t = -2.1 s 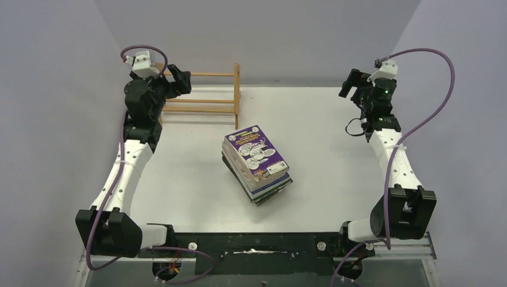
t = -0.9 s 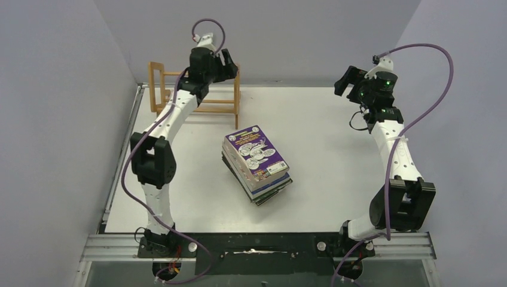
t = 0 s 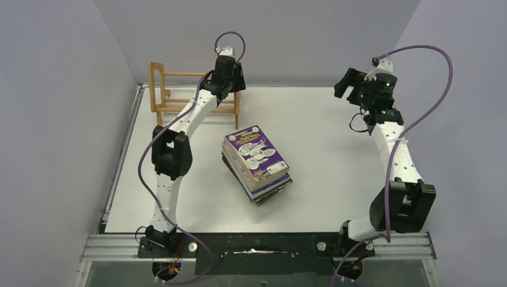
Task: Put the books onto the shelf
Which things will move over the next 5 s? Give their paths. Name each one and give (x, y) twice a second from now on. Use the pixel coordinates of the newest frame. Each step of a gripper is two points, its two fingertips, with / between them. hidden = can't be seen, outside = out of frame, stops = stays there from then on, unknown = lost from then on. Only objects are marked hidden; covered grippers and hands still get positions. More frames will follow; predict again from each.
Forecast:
wooden book rack: (195, 95) (207, 95) (231, 94) (238, 95) (238, 95) (238, 95) (247, 96) (263, 97) (278, 97) (286, 101) (291, 103)
robot's left gripper: (236, 83)/(244, 82) (250, 80)/(253, 80) (277, 87)/(279, 87) (261, 84)/(279, 82) (193, 58)/(210, 50) (191, 79)/(207, 72) (193, 79)/(208, 73) (197, 85)/(211, 79) stops
robot's right gripper: (335, 86)/(356, 92) (334, 92)/(355, 97) (340, 93)/(362, 101) (310, 92)/(331, 95) (271, 94)/(291, 94) (269, 100)/(284, 100) (288, 99)/(291, 100) (317, 99)/(319, 99) (318, 99)/(320, 99) (327, 103)/(329, 103) (332, 105)/(334, 105)

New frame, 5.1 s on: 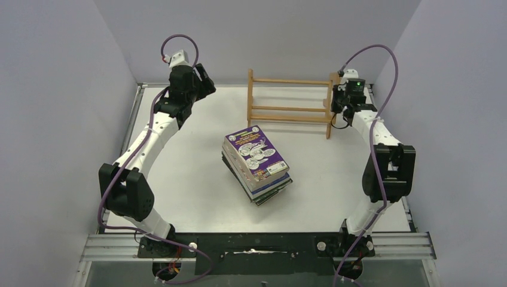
purple paperback book: (256, 154) (256, 154) (256, 154) (256, 154) (256, 154) (256, 154) (256, 154) (256, 154) (256, 154) (245, 149) (239, 147)
floral Little Women book: (255, 159) (255, 159) (255, 159) (255, 159) (255, 159) (255, 159) (255, 159) (255, 159) (255, 159) (244, 155) (238, 154)
blue Jane Eyre book: (257, 164) (257, 164) (257, 164) (257, 164) (257, 164) (257, 164) (257, 164) (257, 164) (257, 164) (246, 160) (241, 159)
dark green book: (257, 169) (257, 169) (257, 169) (257, 169) (257, 169) (257, 169) (257, 169) (257, 169) (257, 169) (247, 164) (242, 163)
green paperback book: (257, 173) (257, 173) (257, 173) (257, 173) (257, 173) (257, 173) (257, 173) (257, 173) (257, 173) (247, 168) (242, 166)
robot's left gripper: (198, 87)/(212, 81) (198, 88)/(212, 82) (198, 88)/(212, 82) (199, 90)/(213, 85) (198, 101)/(212, 96) (198, 105)/(212, 101) (199, 107)/(214, 103) (200, 108)/(214, 104) (199, 109)/(212, 104) (196, 110)/(210, 105) (188, 105)/(202, 100)
robot's right gripper: (332, 104)/(334, 104) (327, 99)/(330, 99) (322, 102)/(341, 101) (306, 98)/(331, 96) (293, 164)/(314, 163) (300, 184)/(308, 186) (296, 199)/(296, 199) (287, 200)/(287, 200) (283, 193)/(283, 193) (271, 184)/(271, 184) (268, 183)/(268, 183)

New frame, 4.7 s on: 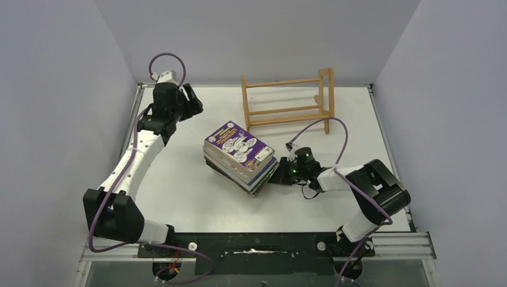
purple paperback book: (239, 147) (239, 147) (235, 145) (228, 142) (221, 138) (219, 137) stops
floral Little Women book: (238, 154) (238, 154) (234, 151) (228, 148) (221, 144) (219, 143) (219, 143) (219, 143) (219, 143) (219, 144) (215, 145)
blue Jane Eyre book: (241, 159) (241, 159) (236, 156) (230, 153) (223, 149) (222, 148) stops
dark green book: (242, 163) (242, 163) (238, 160) (232, 157) (225, 153) (223, 152) stops
green paperback book: (242, 166) (242, 166) (238, 164) (232, 161) (226, 158) (224, 158) stops
robot's left gripper: (187, 108)/(201, 103) (189, 105)/(202, 100) (186, 103)/(199, 98) (180, 104)/(193, 98) (172, 102)/(184, 97) (177, 91)/(187, 88) (178, 99)/(188, 95) (181, 95)/(189, 90) (181, 97)/(189, 93) (166, 104)/(173, 98) (168, 112)/(175, 106)
robot's right gripper: (268, 182)/(268, 182) (267, 188)/(267, 188) (256, 191)/(256, 191) (237, 186)/(237, 186) (248, 178)/(248, 178) (297, 133)/(307, 136) (286, 163)/(286, 163) (268, 169)/(268, 169) (251, 164)/(251, 164) (245, 165)/(245, 165) (240, 172)/(240, 172)

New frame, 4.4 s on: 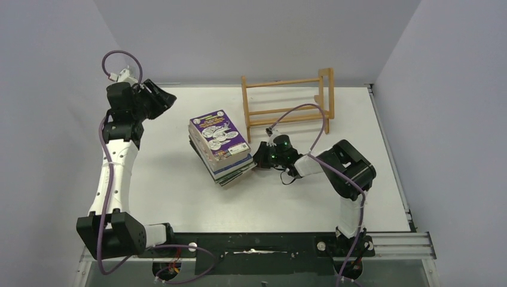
purple paperback book: (219, 137) (216, 138) (213, 140) (212, 140) (212, 140) (214, 140) (218, 140) (223, 140) (226, 140) (235, 140) (251, 121)
robot's left gripper: (167, 102)/(175, 96) (167, 110)/(173, 105) (172, 115)/(178, 109) (187, 123)/(199, 115) (186, 130)/(199, 121) (193, 132)/(206, 124) (198, 133)/(212, 124) (202, 132)/(216, 124) (207, 131)/(221, 124) (218, 131)/(232, 124) (180, 110)/(194, 102)
robot's right gripper: (247, 164)/(247, 164) (239, 172)/(239, 172) (262, 144)/(272, 144) (252, 132)/(263, 133) (244, 123)/(256, 124) (239, 129)/(251, 131) (233, 132)/(243, 135) (229, 133)/(236, 137) (229, 138)/(232, 141) (234, 140)/(234, 142) (257, 113)/(259, 114)

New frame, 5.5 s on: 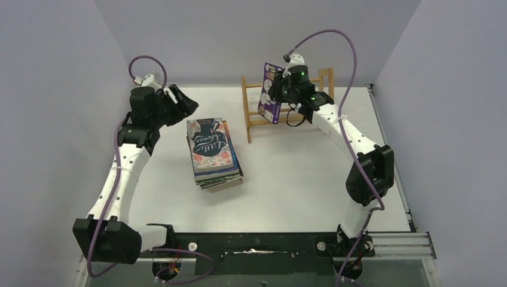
purple paperback book: (271, 94) (269, 97) (255, 98) stops
robot's left gripper: (185, 110)/(197, 103) (189, 119)/(201, 112) (190, 120)/(201, 114) (190, 121)/(201, 115) (189, 120)/(200, 114) (189, 121)/(200, 115) (186, 116)/(198, 109) (187, 127)/(201, 119) (189, 131)/(203, 123) (198, 126)/(208, 117) (193, 129)/(204, 119)
robot's right gripper: (269, 92)/(273, 92) (266, 97)/(270, 96) (253, 97)/(256, 96) (250, 97)/(254, 95) (246, 94)/(253, 92) (246, 91)/(254, 89) (244, 95)/(258, 91) (233, 148)/(247, 144) (228, 145)/(239, 140) (229, 137)/(238, 133) (237, 136)/(249, 135)

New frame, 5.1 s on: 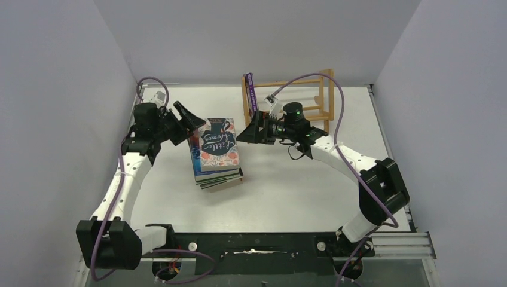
floral Little Women book: (218, 144) (220, 144) (228, 145) (232, 146) (249, 120) (271, 88) (280, 82) (274, 92) (263, 96) stops
robot's left gripper: (194, 131)/(205, 122) (203, 135)/(214, 126) (212, 134)/(224, 127) (221, 133)/(232, 127) (201, 119)/(213, 112) (197, 118)/(210, 110) (197, 118)/(210, 110) (187, 124)/(201, 116) (176, 129)/(190, 119) (174, 133)/(189, 123) (176, 134)/(190, 124)
robot's right gripper: (236, 140)/(249, 141) (229, 142)/(240, 145) (230, 143)/(237, 147) (232, 146)/(235, 148) (246, 131)/(248, 131) (273, 81)/(277, 80) (278, 89)/(282, 88) (271, 91)/(275, 90) (259, 95)/(263, 93) (254, 94)/(261, 93) (254, 86)/(264, 84)

